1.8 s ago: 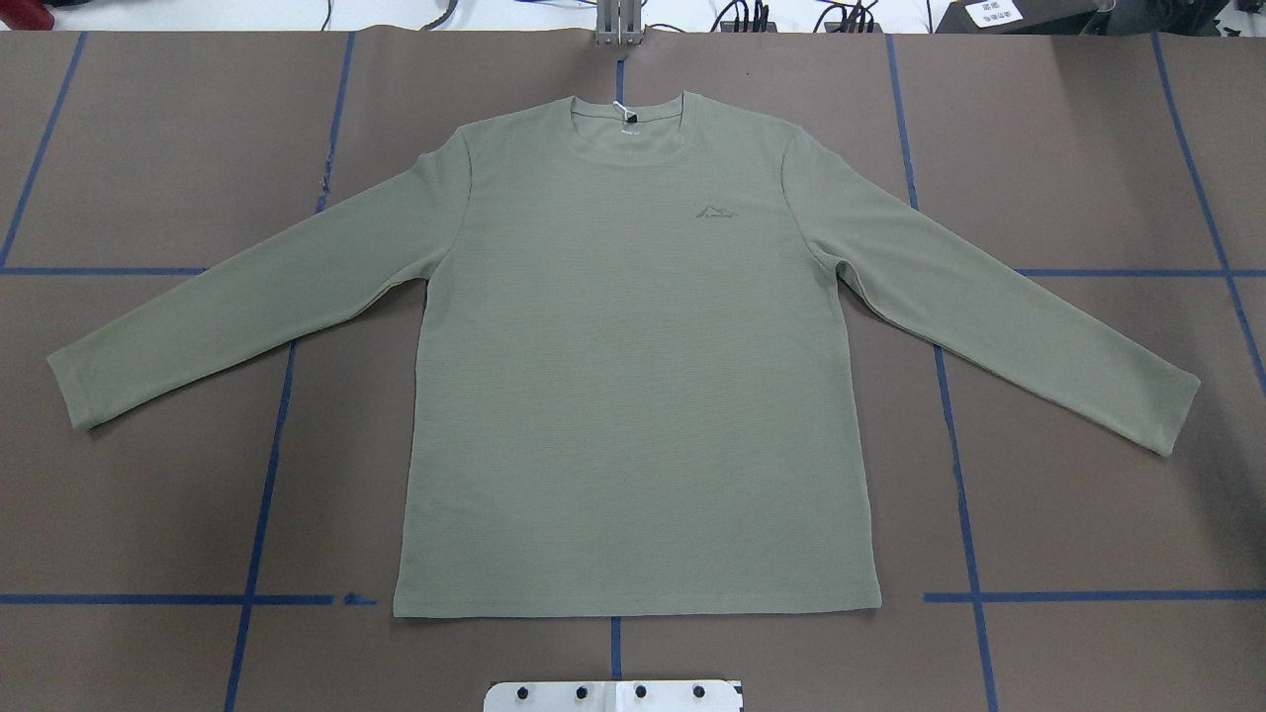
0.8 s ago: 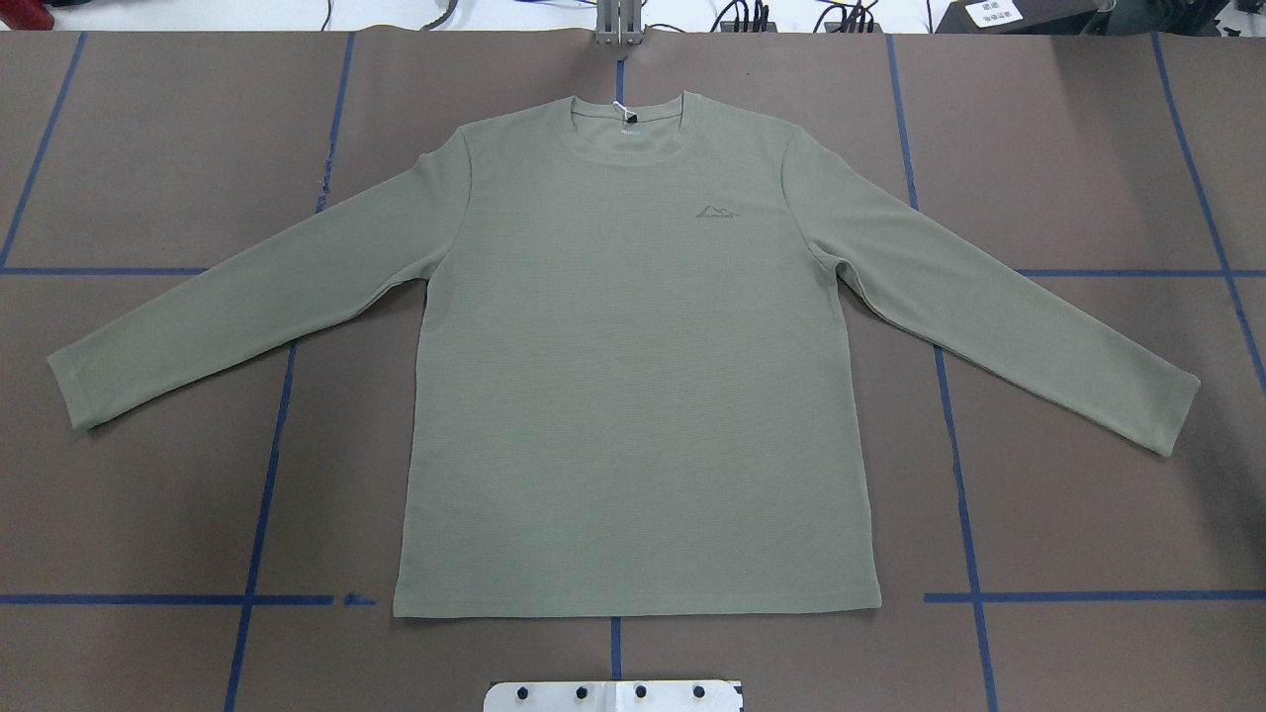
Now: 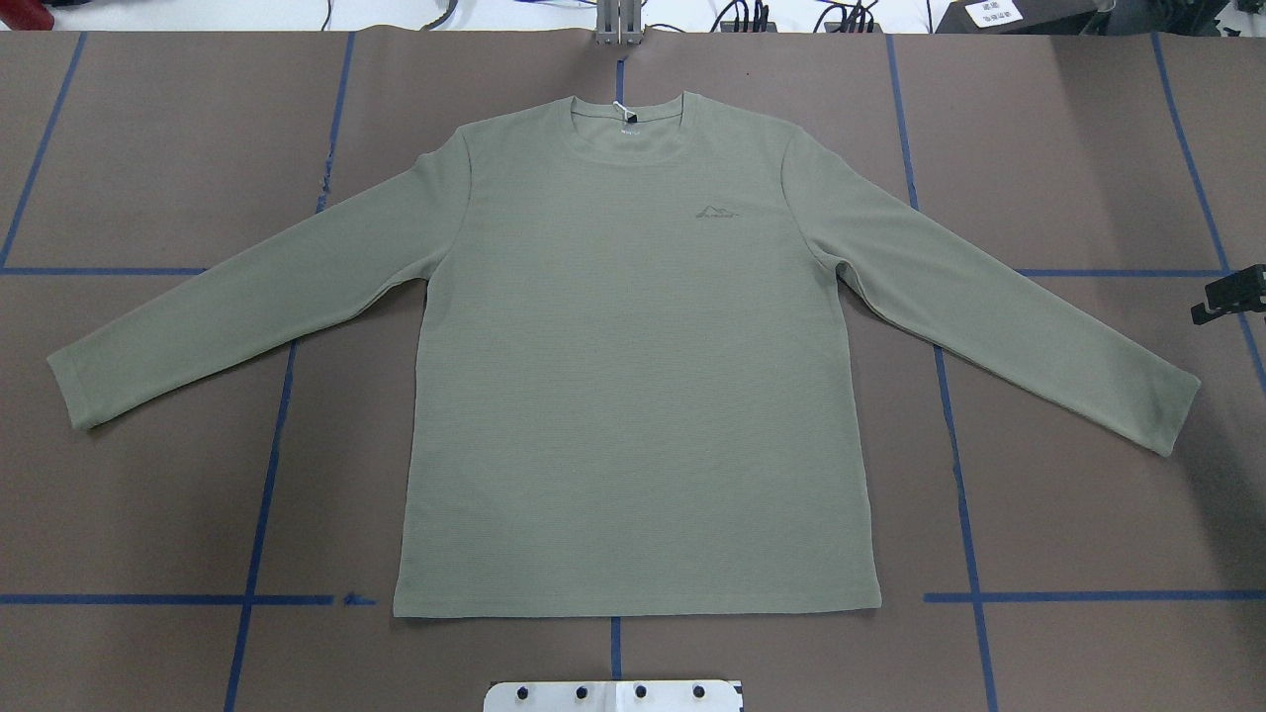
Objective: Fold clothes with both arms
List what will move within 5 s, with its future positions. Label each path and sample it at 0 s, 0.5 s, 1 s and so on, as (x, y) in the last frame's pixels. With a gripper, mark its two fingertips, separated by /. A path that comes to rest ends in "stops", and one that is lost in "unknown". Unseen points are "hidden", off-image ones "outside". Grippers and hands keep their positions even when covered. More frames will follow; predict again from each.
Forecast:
green long-sleeve shirt: (629, 350) (629, 350) (629, 350) (629, 350) (629, 350) (629, 350) (621, 350) (598, 352) (589, 356) stops
robot's right gripper: (1197, 319)/(1264, 327) (1176, 344)/(1239, 355) (1162, 362)/(1224, 372) (1161, 372)/(1215, 382) (1178, 381)/(1189, 383) (1169, 369)/(1170, 369) (1033, 286)/(1035, 287) (755, 199)/(756, 200) (503, 239)/(504, 241) (413, 260)/(415, 262) (419, 242)/(421, 243)

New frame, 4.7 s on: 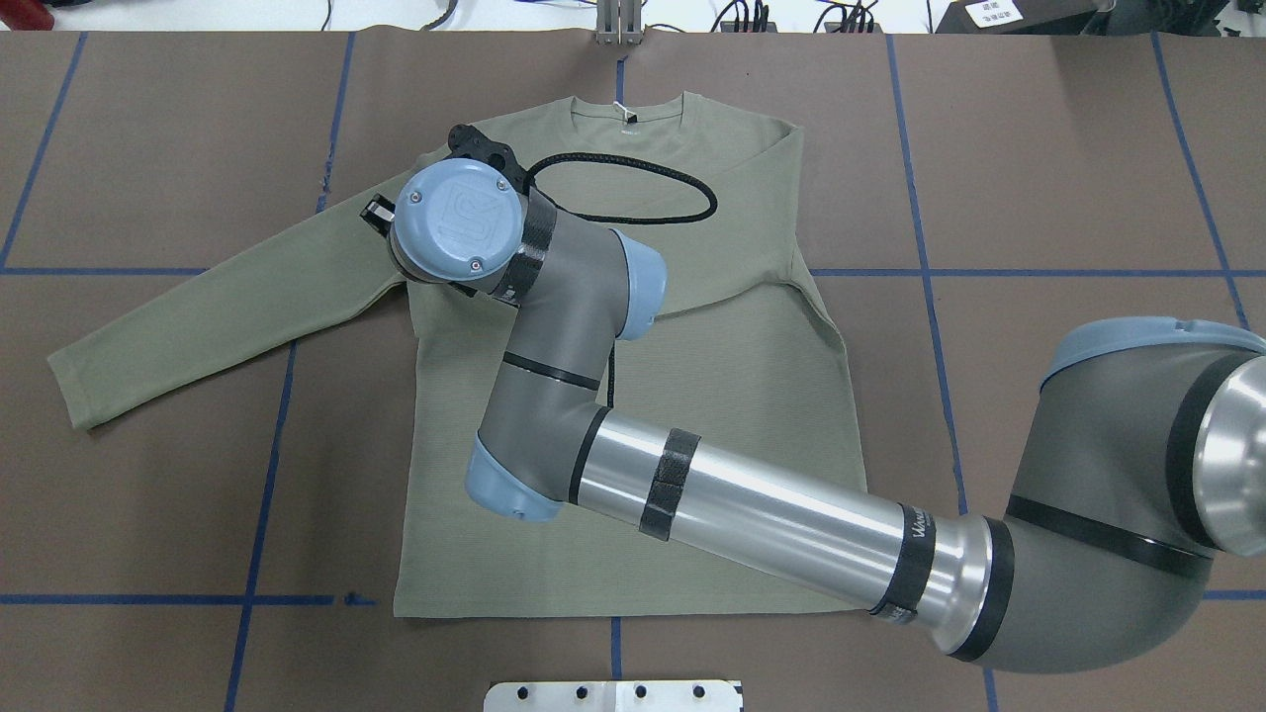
robot's left gripper: outside outside outside outside outside outside outside outside outside/(14, 338) (6, 342)/(58, 350) (30, 343)/(75, 351)
robot's right gripper: (415, 253)/(417, 254) (415, 237)/(420, 241) (386, 215)/(443, 258) (400, 213)/(466, 264) (457, 210)/(522, 261) (531, 209)/(592, 258) (687, 174)/(747, 217) (853, 145)/(916, 180) (913, 176)/(976, 207) (925, 185)/(988, 215) (924, 183)/(987, 213)

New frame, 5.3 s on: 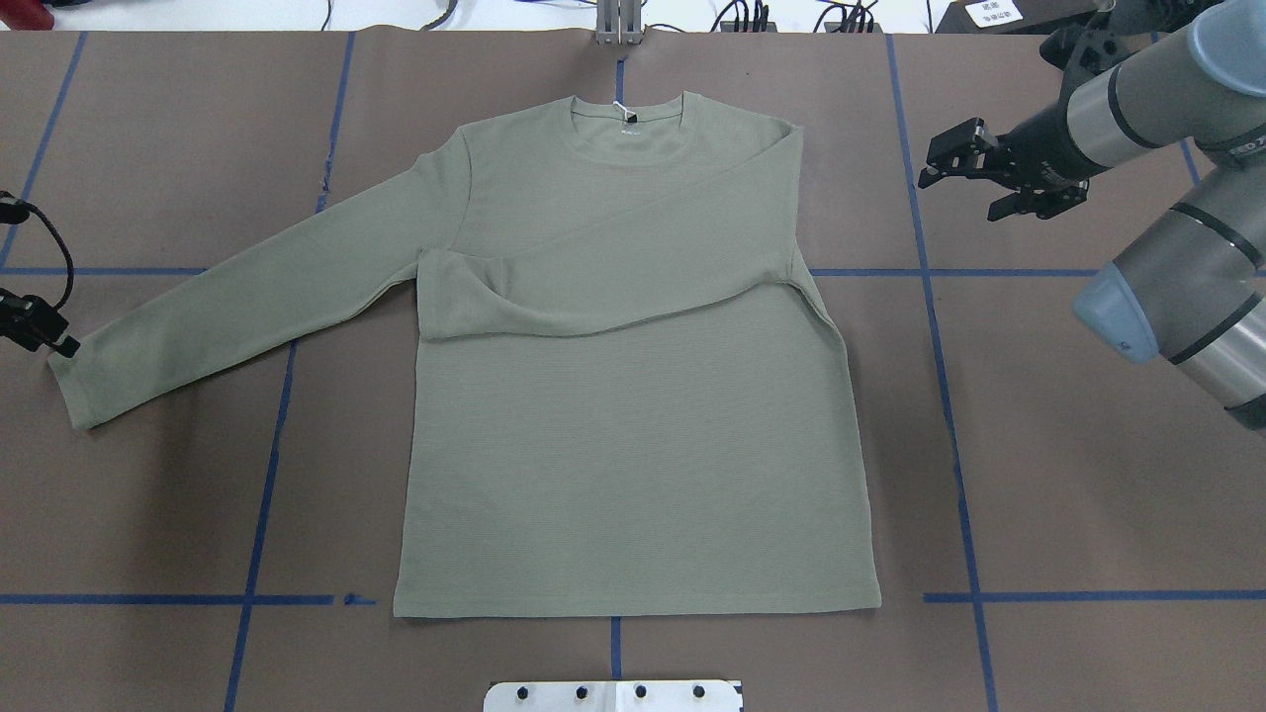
green long-sleeve shirt: (588, 358) (588, 358) (588, 358) (593, 358) (611, 359) (627, 362) stops
robot's left gripper: (38, 346)/(75, 352) (53, 357)/(77, 361) (74, 353)/(76, 353) (141, 310)/(143, 310) (340, 206)/(341, 206) (624, 174)/(626, 173) (782, 218)/(784, 218) (823, 238)/(836, 233) (767, 267)/(831, 240) (602, 304)/(659, 282) (492, 316)/(550, 301)
robot's right gripper: (922, 182)/(986, 213) (919, 179)/(983, 209) (919, 178)/(982, 208) (936, 179)/(1000, 210) (997, 197)/(1061, 229) (1018, 208)/(1083, 240) (1029, 216)/(1094, 248) (1037, 219)/(1102, 252) (1009, 231)/(1074, 264) (910, 298)/(974, 335) (848, 381)/(909, 428)

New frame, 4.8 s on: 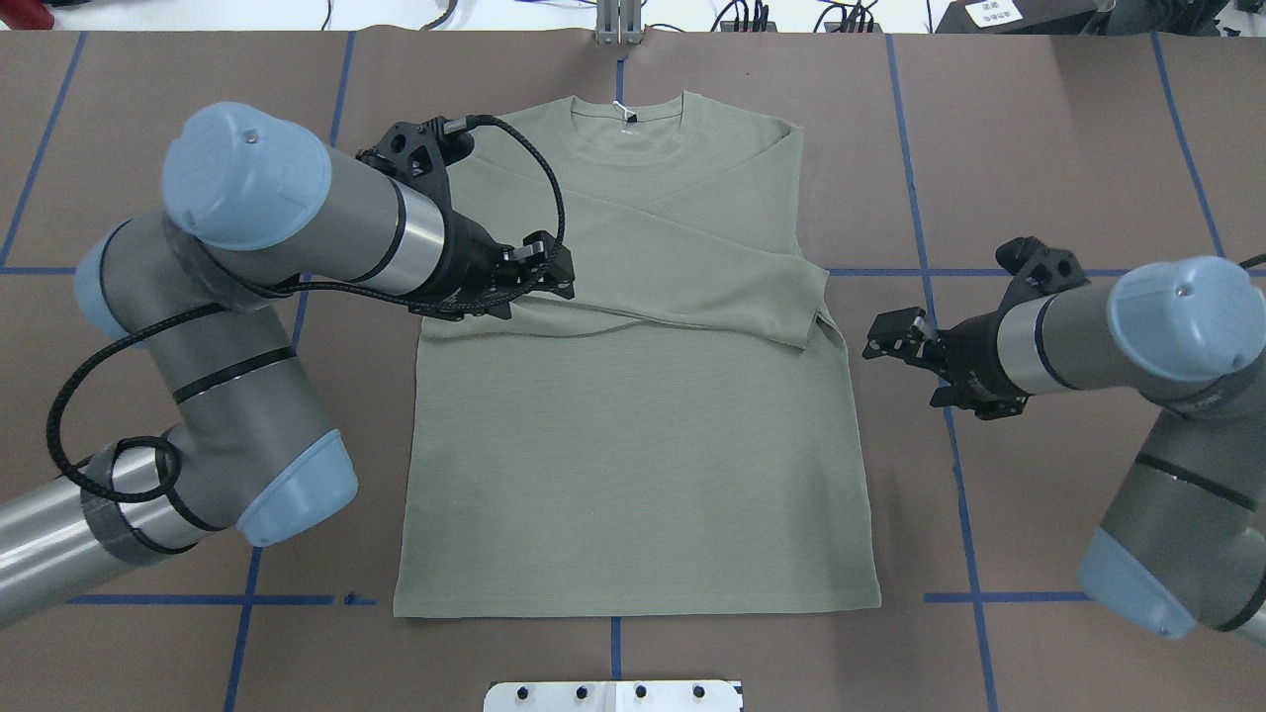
robot's left gripper: (517, 308)/(575, 290) (470, 328)/(528, 318) (467, 335)/(525, 326) (468, 336)/(527, 327) (466, 336)/(526, 327) (422, 393)/(483, 380) (413, 486)/(475, 474) (387, 563)/(465, 542) (375, 588)/(450, 566) (382, 623)/(450, 600) (390, 626)/(444, 607)
robot's right gripper: (870, 349)/(932, 392) (820, 456)/(881, 509) (840, 541)/(897, 591) (848, 571)/(893, 612) (863, 595)/(866, 597) (859, 593)/(862, 595) (857, 586)/(859, 588) (857, 577)/(859, 579) (858, 570)/(860, 571) stops

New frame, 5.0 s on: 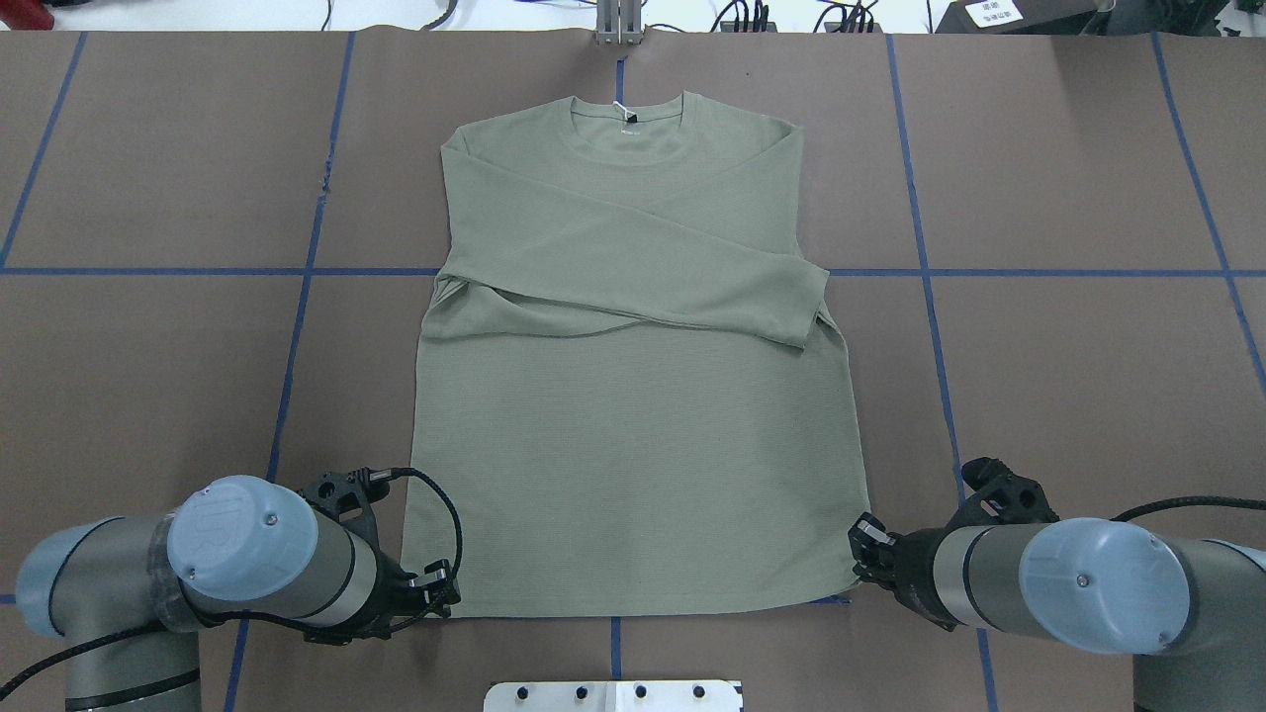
green long-sleeve shirt: (633, 366) (633, 366) (633, 366) (633, 366) (631, 385) (628, 371) (627, 327) (626, 297) (625, 275) (625, 264) (625, 259)
robot's left gripper: (390, 626)/(445, 607) (388, 617)/(439, 599) (402, 610)/(419, 604) (409, 611)/(409, 610) (389, 648)/(390, 648) (374, 612)/(375, 612) (398, 425)/(399, 425) (385, 297)/(386, 297) (416, 243)/(416, 243) (425, 207)/(426, 207) (419, 190)/(420, 190)
robot's right gripper: (860, 567)/(861, 569) (860, 565)/(862, 567) (860, 563)/(862, 565) (859, 562)/(861, 564) (872, 591)/(875, 593) (898, 551)/(900, 553) (864, 422)/(866, 423) (846, 266)/(848, 268) (824, 188)/(826, 189) (815, 165)/(817, 166) (816, 163)/(818, 164)

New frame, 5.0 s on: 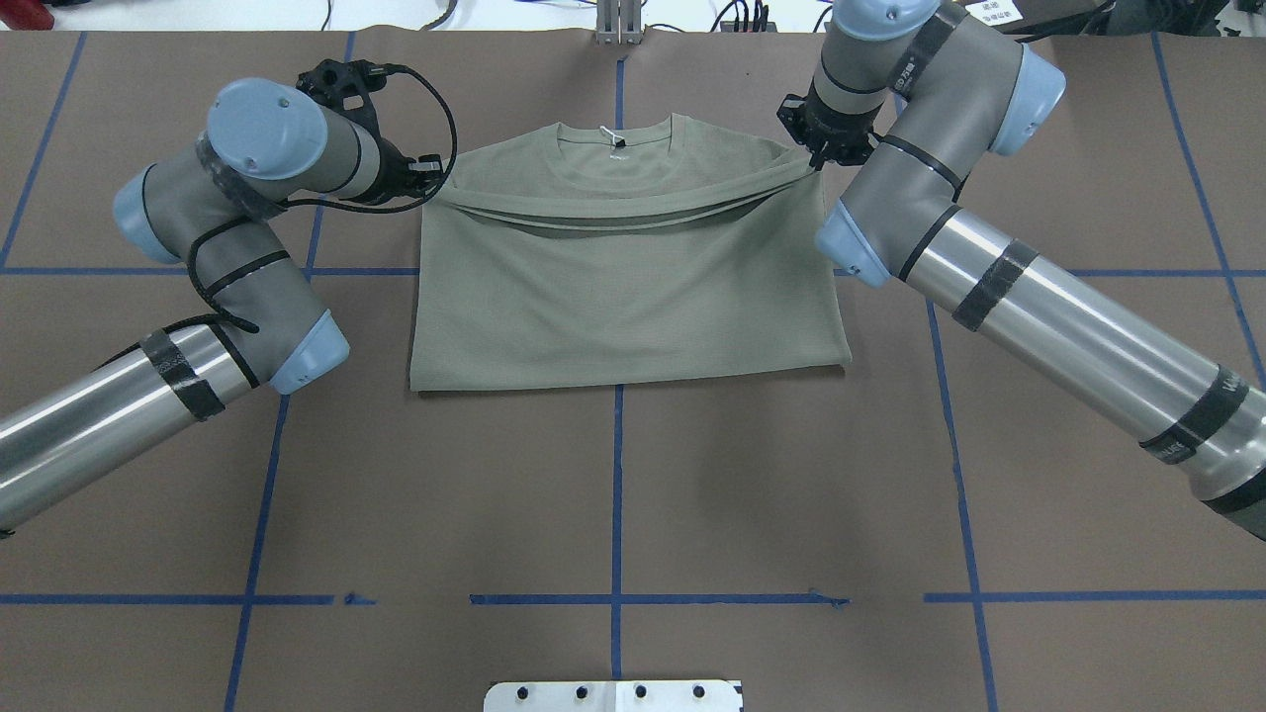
green long-sleeve shirt: (625, 259) (625, 257) (623, 255) (623, 255) (623, 255) (623, 255) (623, 255) (623, 255) (623, 255) (650, 292) (705, 393)
robot's left gripper: (420, 191)/(421, 191) (410, 183)/(410, 183) (405, 184)/(405, 184) (399, 183)/(408, 182) (383, 169)/(403, 164) (382, 171)/(402, 166) (383, 171)/(403, 166) (383, 170)/(402, 165) (367, 179)/(387, 174) (390, 193)/(410, 188) (415, 226)/(435, 219)
robot's right gripper: (816, 163)/(818, 164) (813, 159)/(815, 160) (808, 153)/(809, 154) (803, 149)/(811, 153) (781, 145)/(820, 167) (799, 247)/(842, 282) (810, 303)/(852, 343) (817, 318)/(854, 354) (833, 335)/(836, 338) (857, 390)/(859, 392) (873, 584)/(875, 586)

